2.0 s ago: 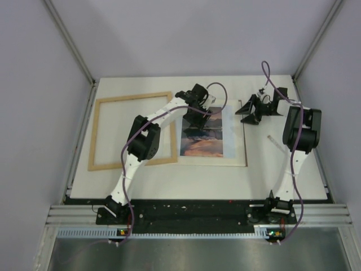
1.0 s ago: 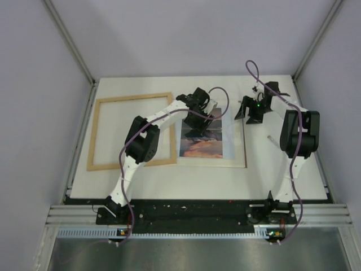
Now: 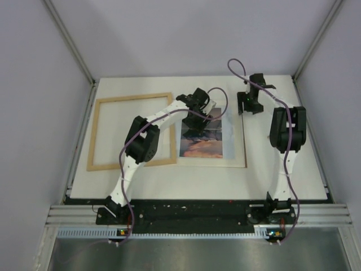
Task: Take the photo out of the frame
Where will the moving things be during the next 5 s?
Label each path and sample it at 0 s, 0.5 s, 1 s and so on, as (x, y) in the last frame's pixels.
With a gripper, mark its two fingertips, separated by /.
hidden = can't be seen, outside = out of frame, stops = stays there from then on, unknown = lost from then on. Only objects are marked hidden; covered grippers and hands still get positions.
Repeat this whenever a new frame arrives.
robot's left gripper: (191, 127)/(200, 134) (190, 129)/(199, 135) (188, 129)/(197, 136) (188, 129)/(197, 136) (188, 130)/(197, 136) (188, 130)/(197, 136) (188, 130)/(197, 136) (188, 130)/(197, 136) (187, 130)/(197, 137) (187, 130)/(196, 137) (177, 131)/(187, 139)

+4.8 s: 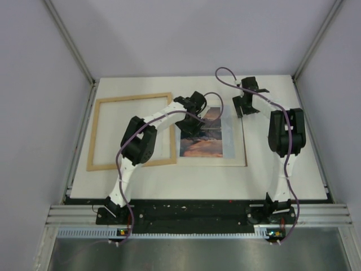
brown backing board: (204, 133) (204, 133) (204, 133) (203, 133) (203, 133) (203, 133) (203, 133) (207, 135) (209, 136) (211, 136) (204, 136)
robot's left gripper: (182, 130)/(192, 137) (177, 129)/(186, 137) (177, 120)/(188, 128) (177, 120)/(187, 128) (158, 118)/(169, 124) (152, 126)/(163, 127) (162, 124)/(170, 122) (164, 131)/(170, 126) (166, 133)/(171, 127) (171, 131)/(173, 126) (169, 129)/(172, 123)

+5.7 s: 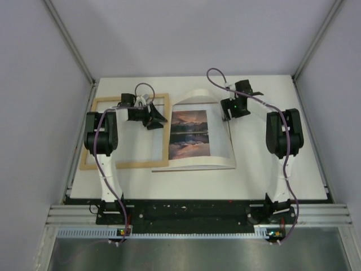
cream mat board: (193, 130) (191, 129) (191, 130) (198, 136) stops
robot's left gripper: (164, 126)/(168, 120) (164, 125)/(168, 119) (164, 126)/(168, 120) (164, 126)/(168, 120) (164, 126)/(168, 120) (163, 112)/(168, 107) (160, 120)/(167, 117) (162, 123)/(169, 121) (177, 132)/(184, 132) (189, 143)/(197, 144) (189, 143)/(197, 145)
robot's right gripper: (225, 121)/(237, 117) (218, 122)/(231, 118) (219, 123)/(232, 120) (226, 125)/(238, 123) (231, 125)/(243, 126) (239, 131)/(252, 122) (227, 169)/(230, 150) (225, 175)/(225, 155) (221, 170)/(220, 151) (228, 166)/(228, 148) (228, 158)/(229, 141)

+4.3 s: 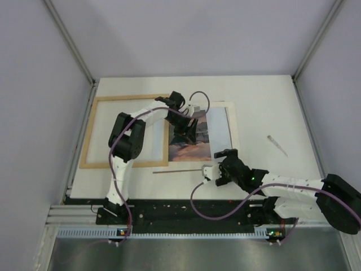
cream mat board: (197, 135) (198, 134) (198, 134) (198, 133) (200, 130) (206, 114) (200, 90) (172, 65) (134, 102) (135, 132) (135, 132)
robot's left gripper: (188, 142)/(196, 144) (189, 143)/(197, 145) (189, 143)/(197, 145) (189, 143)/(197, 145) (188, 143)/(195, 145) (162, 107)/(171, 109) (124, 102)/(134, 101) (78, 108)/(91, 103) (60, 112)/(70, 104) (56, 106)/(64, 100) (76, 102)/(87, 98)
robot's right gripper: (226, 168)/(226, 150) (228, 161)/(229, 144) (227, 157)/(227, 143) (224, 157)/(224, 151) (225, 151)/(225, 151) (231, 117)/(231, 117) (227, 75)/(227, 75) (192, 53)/(192, 53) (157, 120)/(157, 120) (156, 156)/(153, 142) (167, 155)/(167, 134)

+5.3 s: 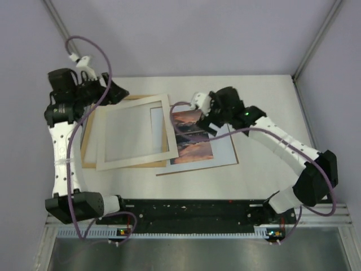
cream mat board: (135, 132) (135, 132) (135, 132) (136, 132) (136, 132) (136, 132) (136, 132) (140, 133) (141, 134) (137, 135) (126, 136)
brown backing board: (191, 136) (191, 136) (191, 136) (191, 136) (192, 136) (192, 137) (192, 138) (195, 140) stops
robot's left gripper: (116, 93)/(128, 92) (180, 110)/(190, 114) (185, 127)/(195, 132) (187, 129)/(197, 134) (189, 129)/(199, 133) (194, 130)/(203, 133) (202, 134)/(211, 137) (208, 137)/(216, 139) (199, 134)/(208, 137) (183, 128)/(193, 133) (164, 129)/(175, 134)
robot's right gripper: (204, 128)/(212, 109) (233, 123)/(242, 124) (228, 123)/(234, 127) (221, 129)/(227, 134) (226, 132)/(233, 136) (225, 136)/(232, 141) (224, 136)/(231, 141) (222, 135)/(229, 139) (217, 146)/(227, 134) (221, 149)/(230, 135) (221, 148)/(231, 135)

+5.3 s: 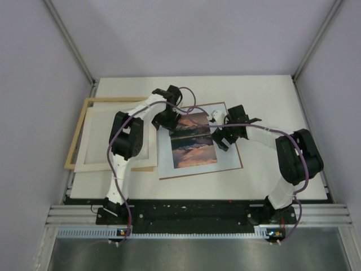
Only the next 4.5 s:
sunset landscape photo: (193, 139) (193, 139) (194, 140) (203, 140) (206, 139) (206, 140) (204, 141) (201, 142) stops
brown backing board: (196, 139) (195, 139) (197, 140) (206, 140) (209, 140) (209, 141) (207, 141) (201, 142) (197, 142) (197, 142)
robot's left gripper: (157, 130)/(169, 135) (154, 131)/(166, 135) (157, 131)/(168, 136) (167, 131)/(179, 136) (167, 124)/(179, 126) (170, 131)/(181, 132) (170, 134)/(179, 131) (178, 131)/(185, 127) (171, 132)/(180, 129) (175, 130)/(175, 130)
robot's right gripper: (221, 147)/(231, 134) (221, 146)/(232, 134) (224, 147)/(235, 134) (238, 153)/(250, 143) (238, 152)/(251, 144) (237, 151)/(250, 143) (236, 148)/(247, 143) (232, 147)/(239, 148) (236, 146)/(243, 147) (238, 145)/(246, 144)

